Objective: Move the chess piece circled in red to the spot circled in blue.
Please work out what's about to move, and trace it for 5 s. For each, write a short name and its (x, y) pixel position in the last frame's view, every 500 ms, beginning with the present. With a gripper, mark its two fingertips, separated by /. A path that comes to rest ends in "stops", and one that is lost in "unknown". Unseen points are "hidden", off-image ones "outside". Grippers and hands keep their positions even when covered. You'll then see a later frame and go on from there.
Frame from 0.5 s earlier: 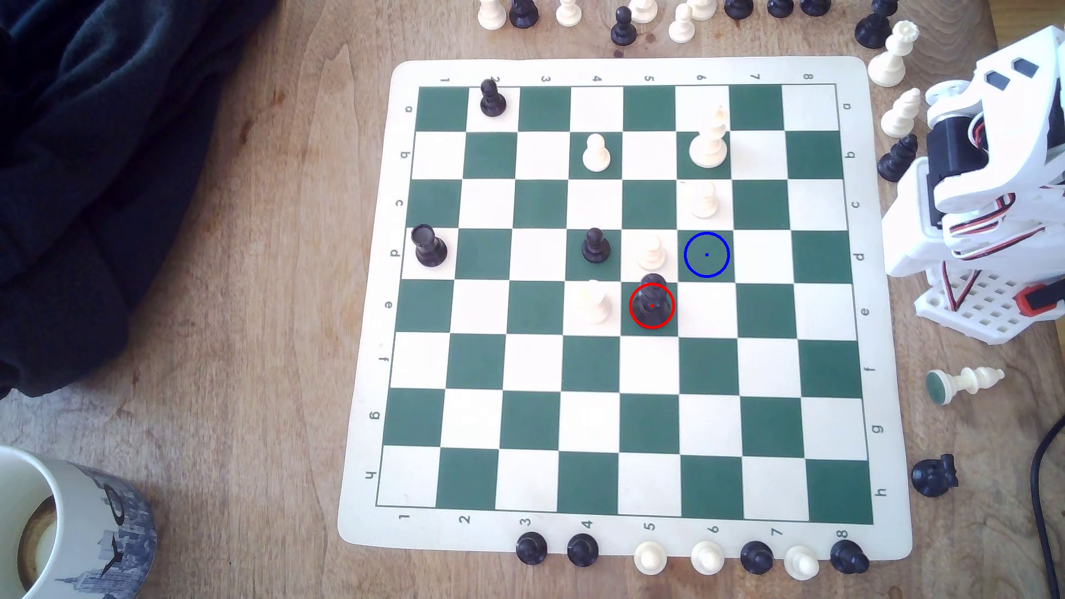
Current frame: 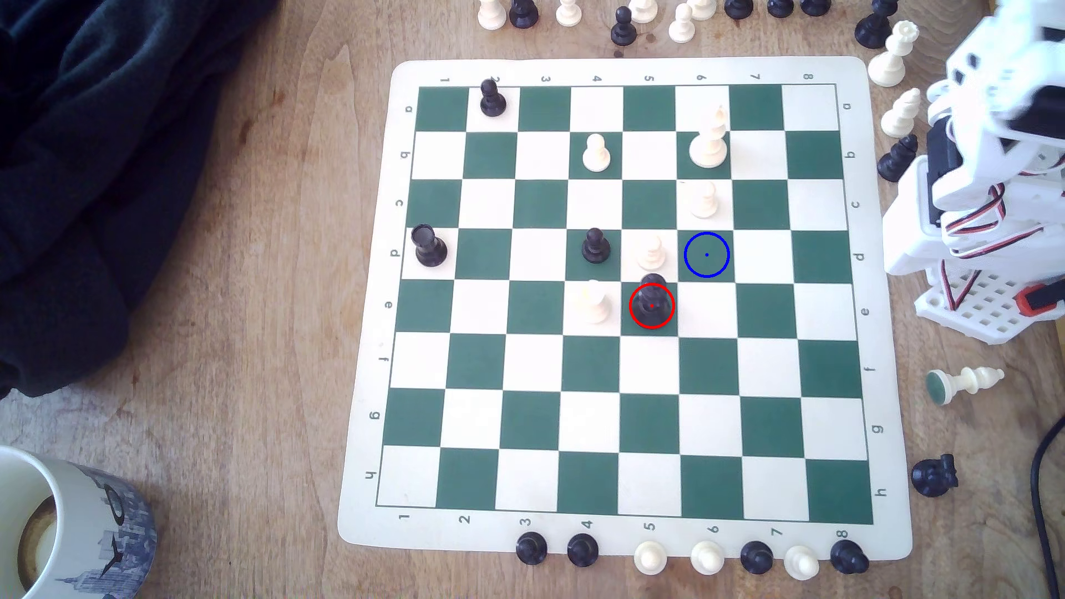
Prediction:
black chess king: (652, 301) (652, 301) (652, 301) (652, 301) (652, 301) (652, 301) (652, 301) hidden (652, 301) (652, 301) (682, 291)
gripper: outside (681, 18)/(681, 18) (648, 151)/(649, 152) (658, 216)/(658, 225) (674, 254)/(674, 291) (656, 271)/(655, 312) (647, 275)/(646, 309) (646, 278)/(646, 306) (644, 285)/(644, 303) (646, 290)/(646, 301) (673, 273)/(674, 284)

